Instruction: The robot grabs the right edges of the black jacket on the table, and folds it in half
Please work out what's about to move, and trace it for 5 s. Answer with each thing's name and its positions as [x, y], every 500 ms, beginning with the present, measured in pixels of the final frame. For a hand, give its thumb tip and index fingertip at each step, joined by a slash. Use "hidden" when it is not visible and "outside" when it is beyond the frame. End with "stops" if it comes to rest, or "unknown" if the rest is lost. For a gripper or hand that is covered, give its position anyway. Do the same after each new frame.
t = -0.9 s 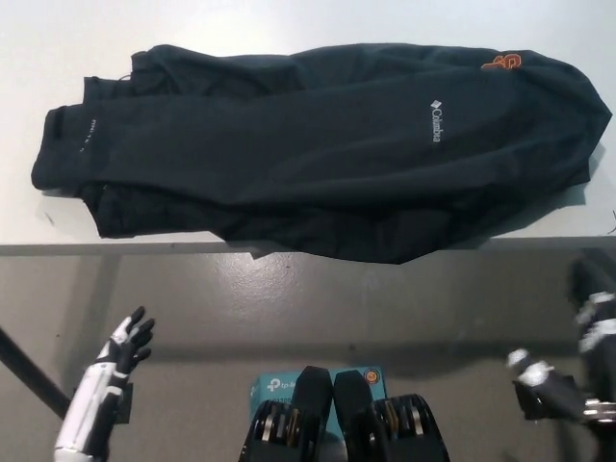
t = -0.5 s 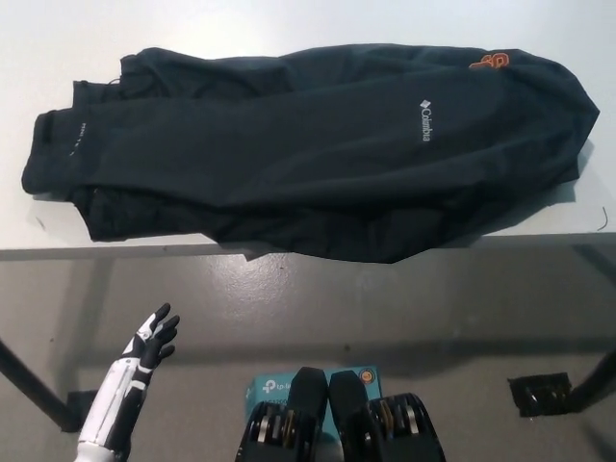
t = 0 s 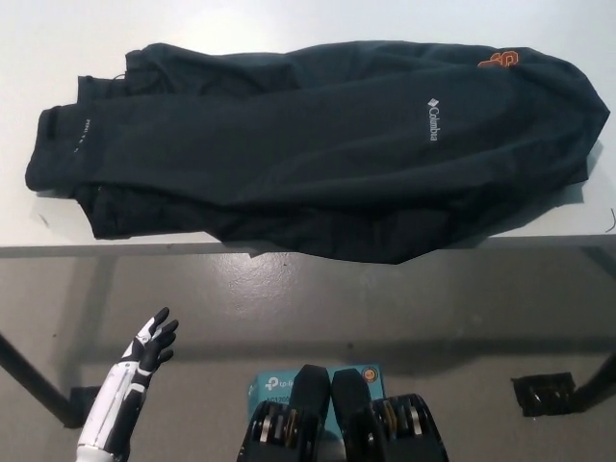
black jacket: [322, 147] [323, 147] [321, 147] [321, 147] [314, 147] [303, 147] [327, 140] [361, 130] [325, 126] [260, 135] [250, 138]
left robot hand: [153, 343]/[167, 309] [147, 345]/[161, 311] [134, 343]/[147, 308] [130, 338]/[143, 303] [132, 334]/[143, 299] [134, 323]/[146, 288] [136, 323]/[147, 289] [136, 323]/[147, 289] [136, 323]/[147, 289] [142, 322]/[150, 285] [158, 322]/[156, 283]
right robot hand: outside [577, 90]/[591, 117] [571, 98]/[577, 123] [566, 106]/[574, 127] [539, 107]/[552, 123] [532, 96]/[545, 104] [572, 44]/[579, 51] outside outside outside [130, 75]/[115, 37]

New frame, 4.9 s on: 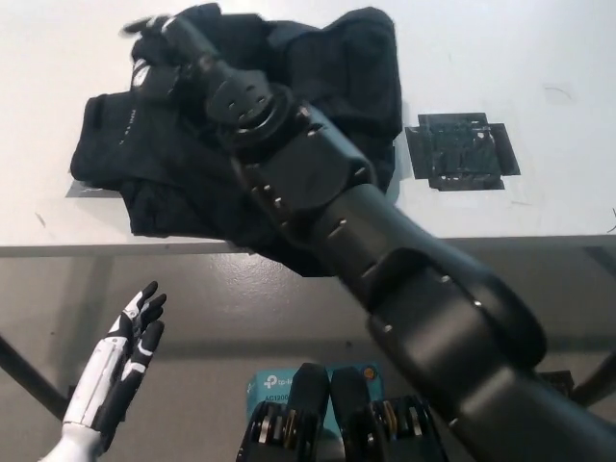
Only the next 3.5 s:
black jacket: [252, 138] [242, 142] [229, 134] [232, 140] [244, 149] [240, 150] [234, 152] [241, 151]
left robot hand: [159, 322]/[155, 283] [155, 321]/[159, 284] [162, 317]/[165, 280] [176, 314]/[171, 278] [189, 309]/[184, 272] [173, 298]/[179, 268] [149, 285]/[158, 256] [125, 308]/[139, 278]
right robot hand: [140, 61]/[123, 30] [91, 130]/[84, 64] [53, 93]/[63, 33] outside outside [549, 51]/[614, 14] [547, 272]/[577, 206] [511, 357]/[538, 299]

